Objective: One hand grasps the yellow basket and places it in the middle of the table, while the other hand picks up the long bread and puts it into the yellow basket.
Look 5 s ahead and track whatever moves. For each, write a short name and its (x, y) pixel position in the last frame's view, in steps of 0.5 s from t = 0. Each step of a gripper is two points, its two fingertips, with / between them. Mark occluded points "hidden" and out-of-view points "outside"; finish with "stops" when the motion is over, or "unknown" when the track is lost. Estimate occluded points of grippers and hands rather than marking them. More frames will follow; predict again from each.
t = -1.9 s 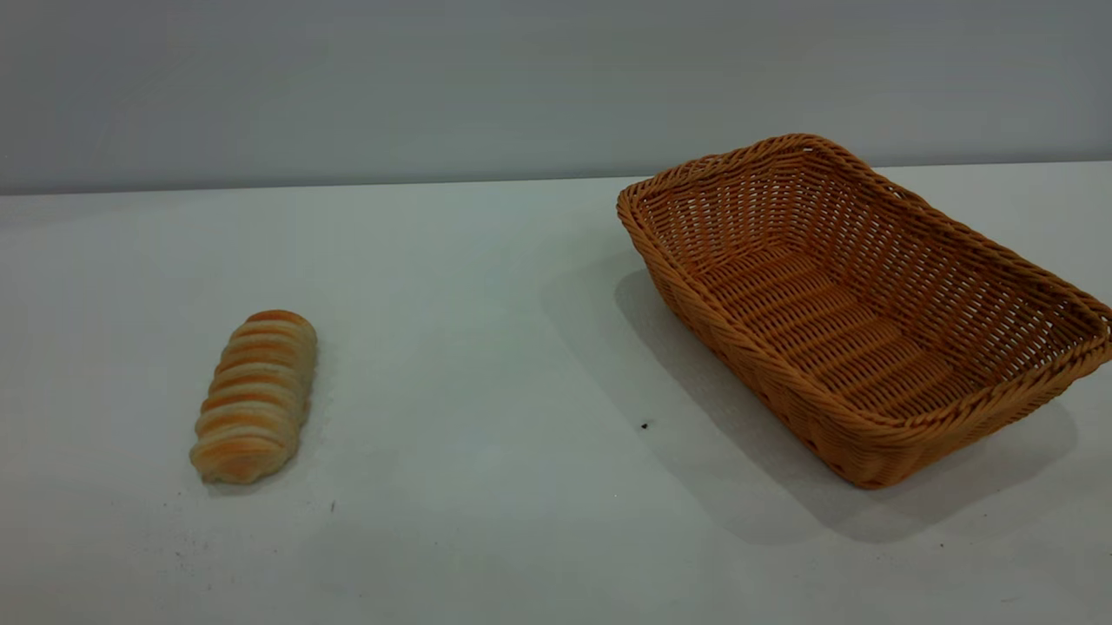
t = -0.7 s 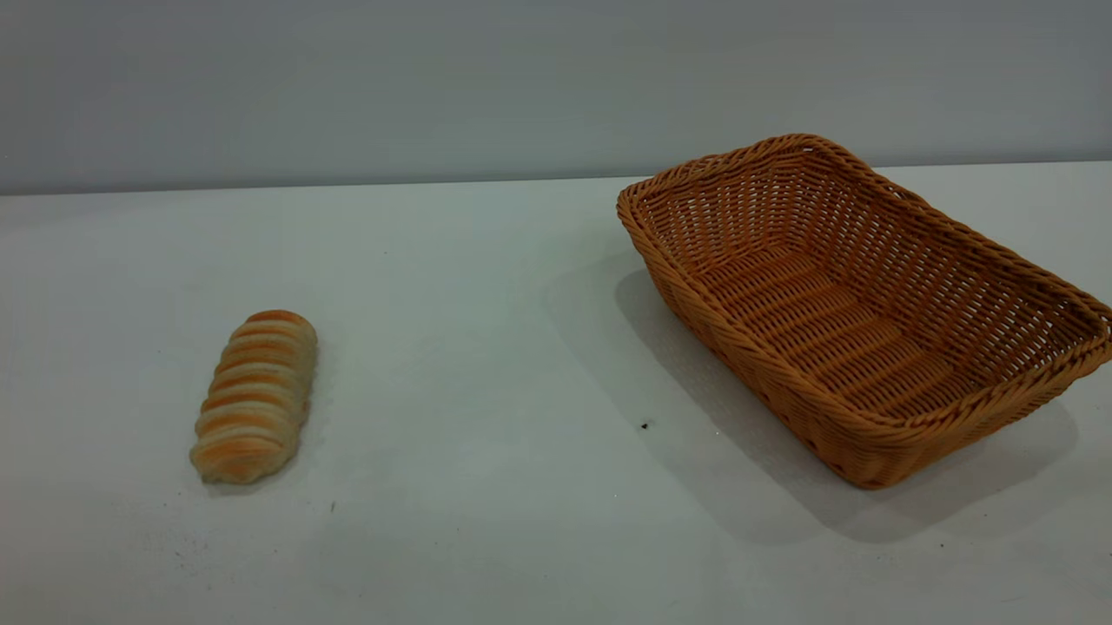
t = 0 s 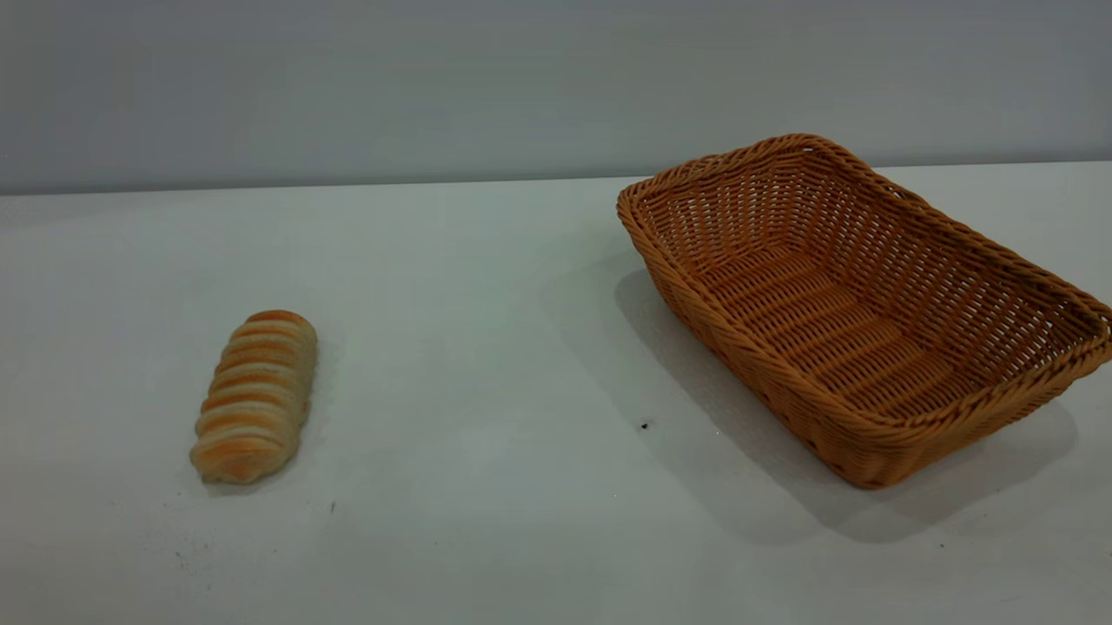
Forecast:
yellow-brown wicker basket: (864, 309) (864, 309) (864, 309) (864, 309) (864, 309) (864, 309) (820, 316) (711, 333) (601, 350) (575, 371) (572, 379)
robot's right gripper: outside outside outside (1050, 217)/outside (1055, 288)/outside (993, 358)/(1078, 400) (962, 408)/(1015, 438) (944, 365)/(957, 369) (808, 334)/(819, 337) (761, 350)/(813, 359) (752, 284)/(832, 286)

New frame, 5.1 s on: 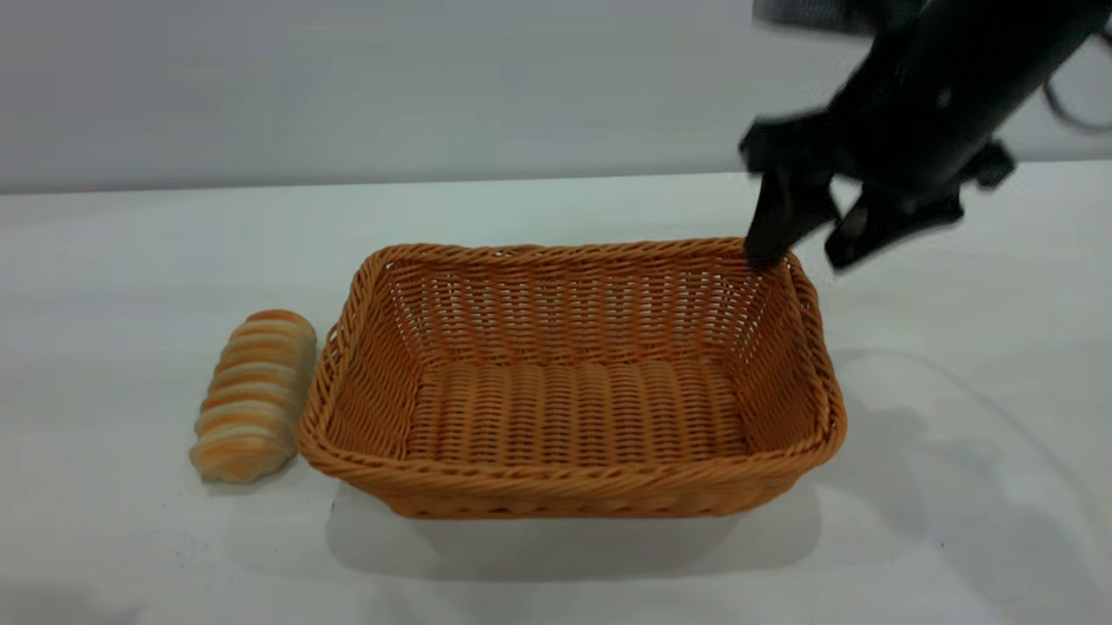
long ridged bread: (254, 396) (254, 396) (254, 396) (254, 396) (268, 388) (263, 386) (239, 393) (282, 329) (371, 218) (444, 240) (477, 300)
robot's left gripper: outside outside/(53, 268) (56, 343)/(145, 332) (132, 344)/(211, 335) (184, 409)/(257, 402) (252, 392)/(301, 390) (259, 402)/(272, 402) (182, 287)/(197, 286) (347, 185)/(361, 186) (443, 253)/(456, 254) (440, 288)/(489, 298)
robot's right gripper: (757, 255)/(832, 256) (800, 90)/(869, 90) outside outside outside outside outside outside outside outside outside

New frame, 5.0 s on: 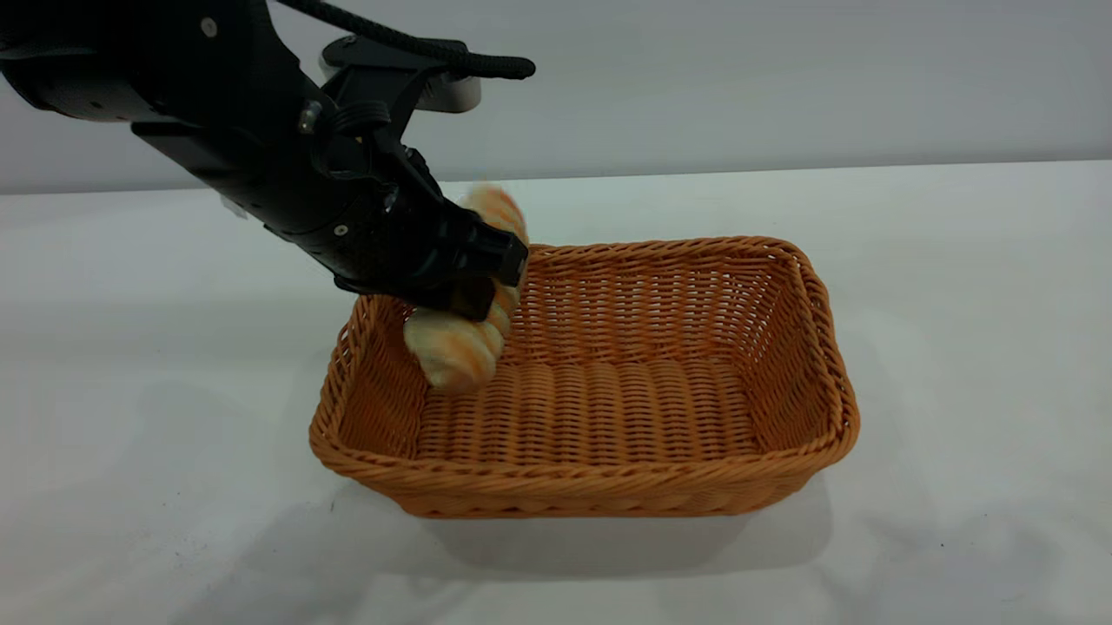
long ridged bread: (467, 288) (538, 384) stops
robot's left gripper: (442, 292)/(484, 301) (424, 197)/(497, 219) outside outside outside outside outside outside outside outside outside

